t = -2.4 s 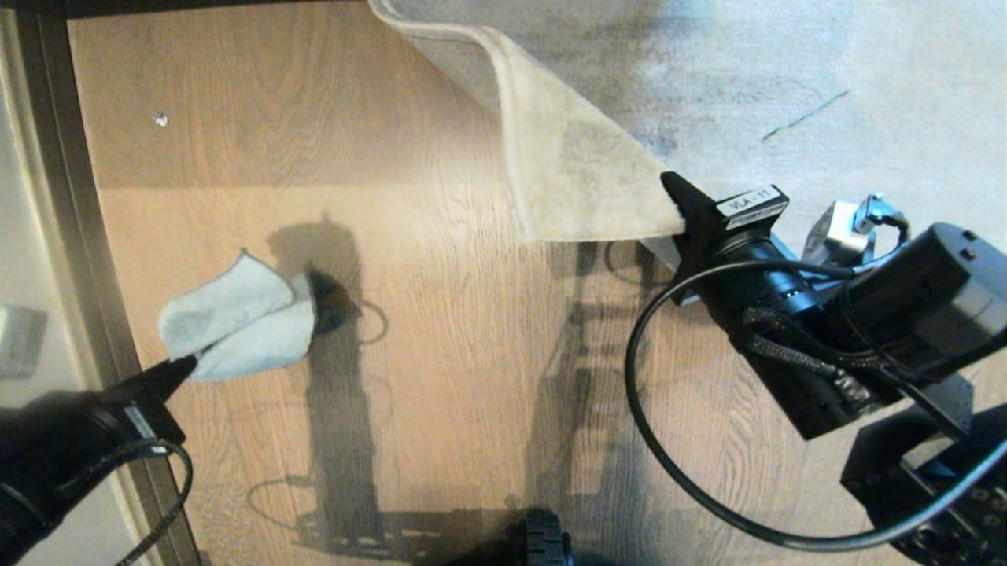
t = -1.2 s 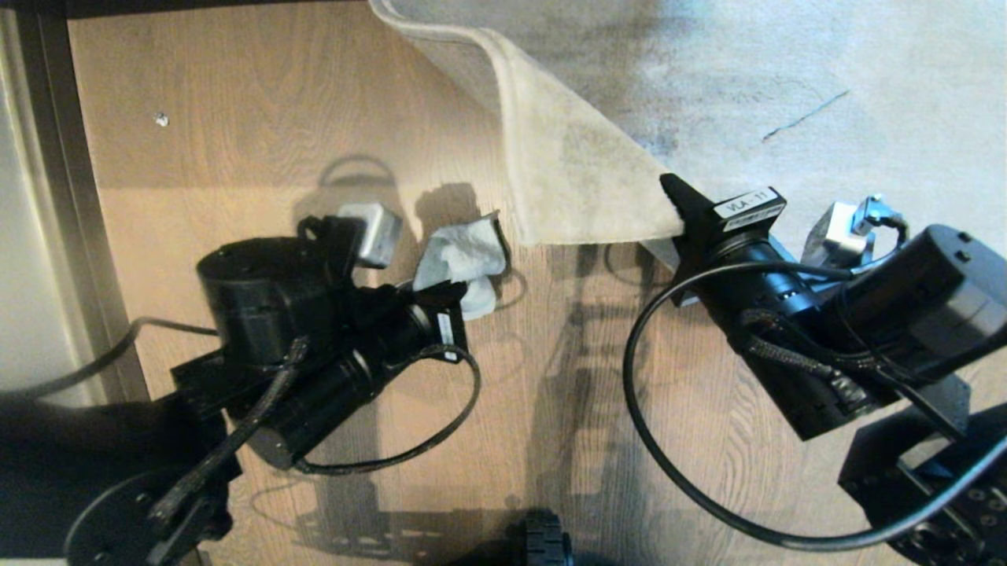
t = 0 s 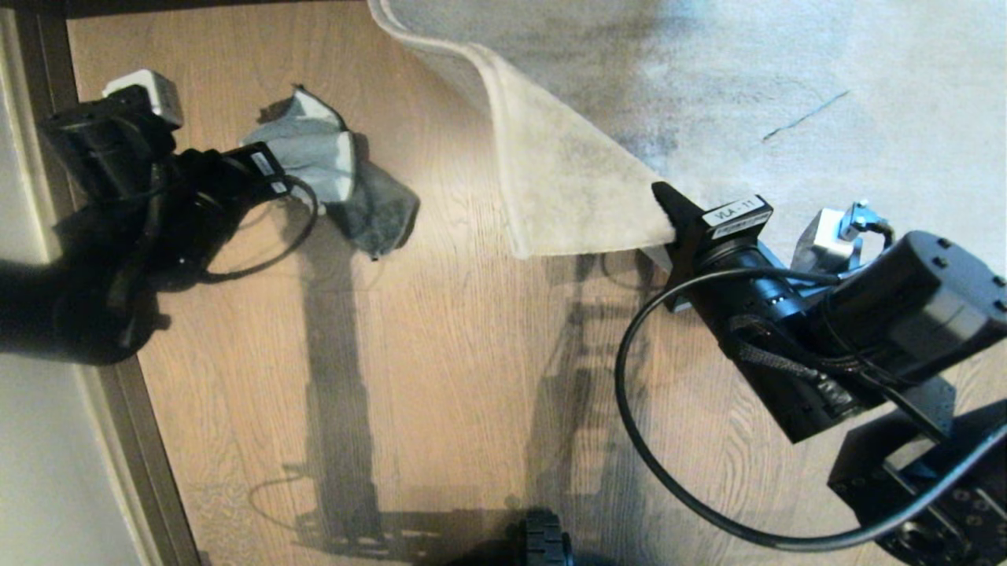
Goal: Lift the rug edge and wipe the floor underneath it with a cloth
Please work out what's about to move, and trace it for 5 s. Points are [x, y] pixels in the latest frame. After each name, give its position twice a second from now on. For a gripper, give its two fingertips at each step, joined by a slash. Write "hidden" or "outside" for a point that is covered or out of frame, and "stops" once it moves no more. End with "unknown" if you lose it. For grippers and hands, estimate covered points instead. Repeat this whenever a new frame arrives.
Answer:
grey cleaning cloth: [334, 174] [264, 213] [212, 272] [161, 388] [163, 480] [160, 510] [167, 511] stops
grey and beige rug: [732, 146] [732, 146] [732, 146] [730, 148] [730, 149] [730, 149] [730, 149] [729, 149] [728, 148] [720, 149] [710, 155]
robot's left gripper: [257, 154]/[259, 153] [178, 219]/[180, 218] [129, 316]/[132, 315] [80, 432]/[84, 431] outside outside stops
robot's right gripper: [643, 196]/[642, 204] [642, 196]/[641, 204] [643, 197]/[642, 205] [642, 199]/[641, 207] [643, 200]/[642, 208] [643, 206]/[642, 214] [644, 205]/[643, 212] [645, 201]/[645, 209] [636, 185]/[635, 194] [628, 185]/[626, 194] [622, 202]/[620, 211]

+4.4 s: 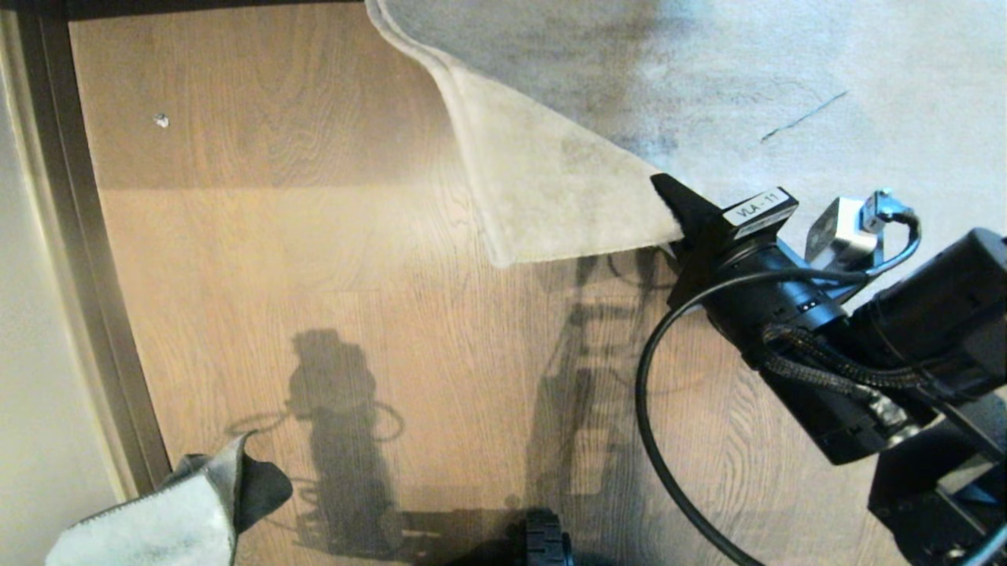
grey and beige rug: [722, 148] [712, 154] [701, 160] stops
robot's right gripper: [629, 184]/[627, 193] [622, 199]/[620, 208] [623, 186]/[613, 225] [597, 221]/[593, 279] [546, 279]/[569, 325] [542, 297]/[564, 330] [558, 310]/[559, 311] [548, 329]/[549, 330] [566, 313]/[567, 314] stops

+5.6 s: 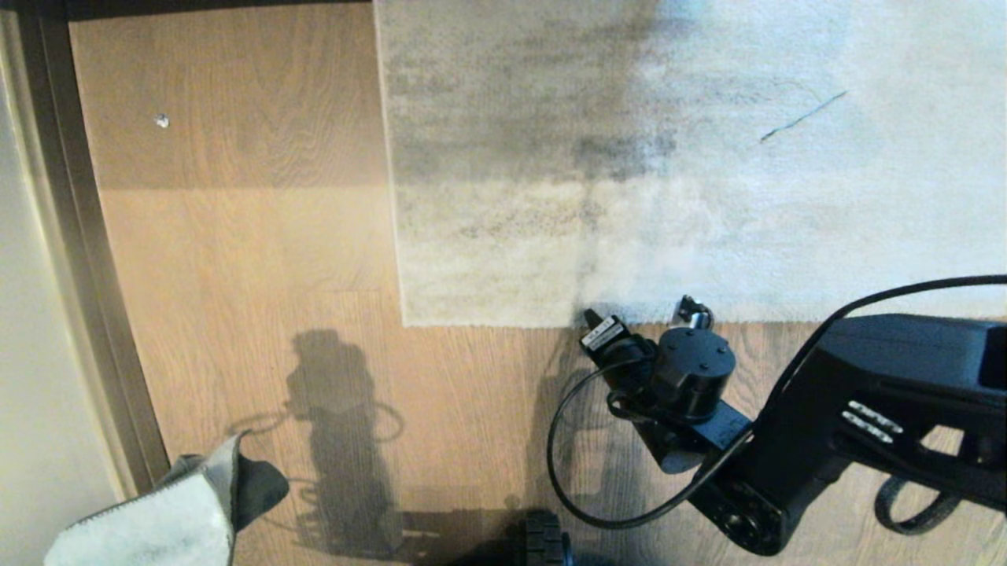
robot's right gripper: [569, 313]/[570, 314] [602, 312]/[603, 313] [671, 341]/[672, 341] [734, 377]/[735, 377] [780, 369]/[781, 369] [822, 384]/[824, 384] [893, 373]/[895, 374] [935, 402]/[937, 402] [961, 482]/[964, 483] outside outside

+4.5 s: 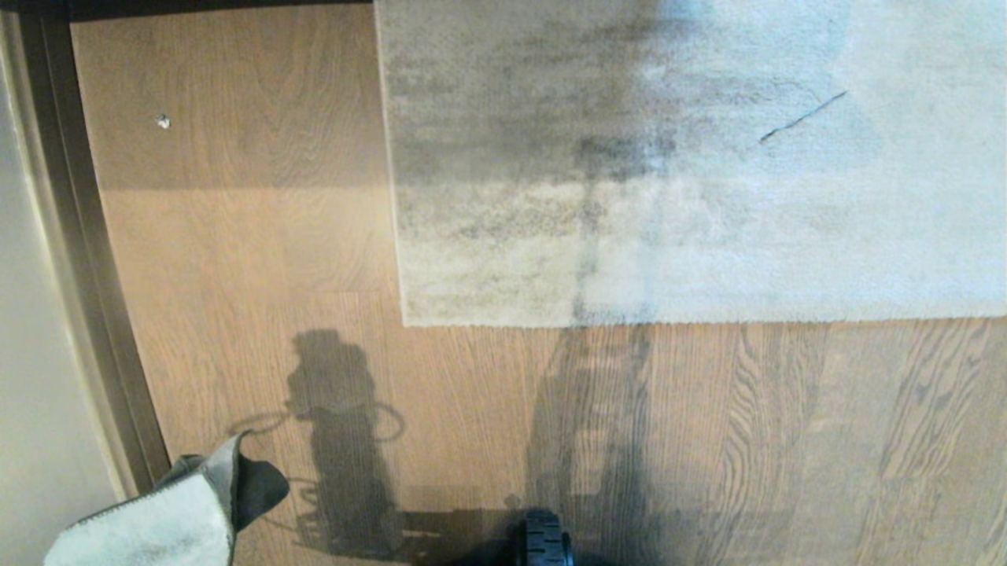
grey cleaning cloth: [167, 513] [167, 513] [167, 513] [159, 505] [160, 507] [158, 505] [152, 506] [133, 486] [164, 441] [196, 382] [219, 347]
robot's left gripper: outside outside outside outside outside outside outside outside [44, 515]/[48, 515] [108, 427]/[111, 427] [140, 385]/[143, 385]

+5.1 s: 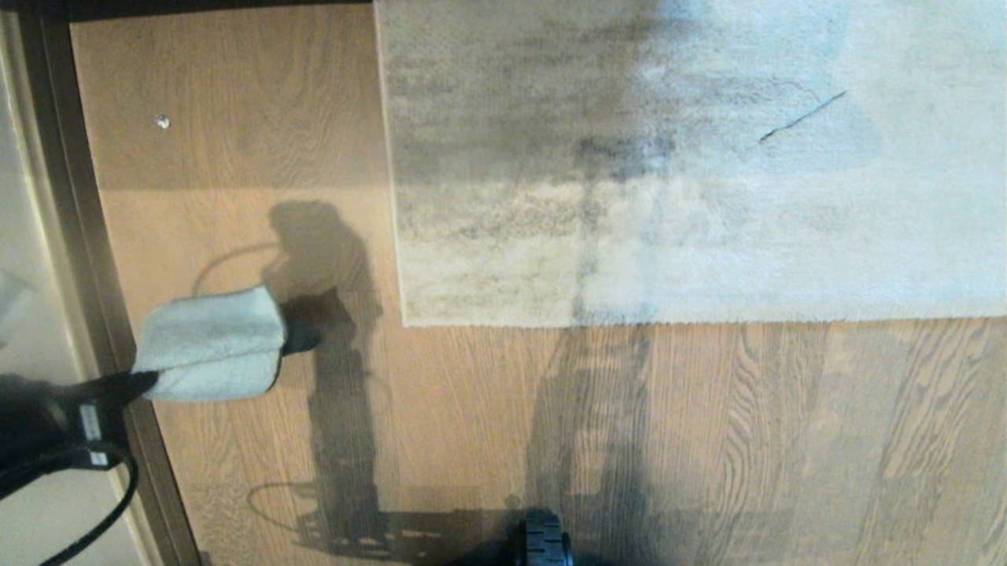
grey cleaning cloth: [222, 343] [258, 287] [273, 274] stops
robot's left gripper: [148, 375]/[151, 375] [207, 312]/[210, 312] [222, 306]/[224, 306] [203, 313]/[247, 311] [167, 316]/[242, 311] [125, 321]/[220, 314] [108, 338]/[201, 332] [139, 357]/[145, 357] [128, 402]/[131, 402] [103, 490]/[106, 490] outside

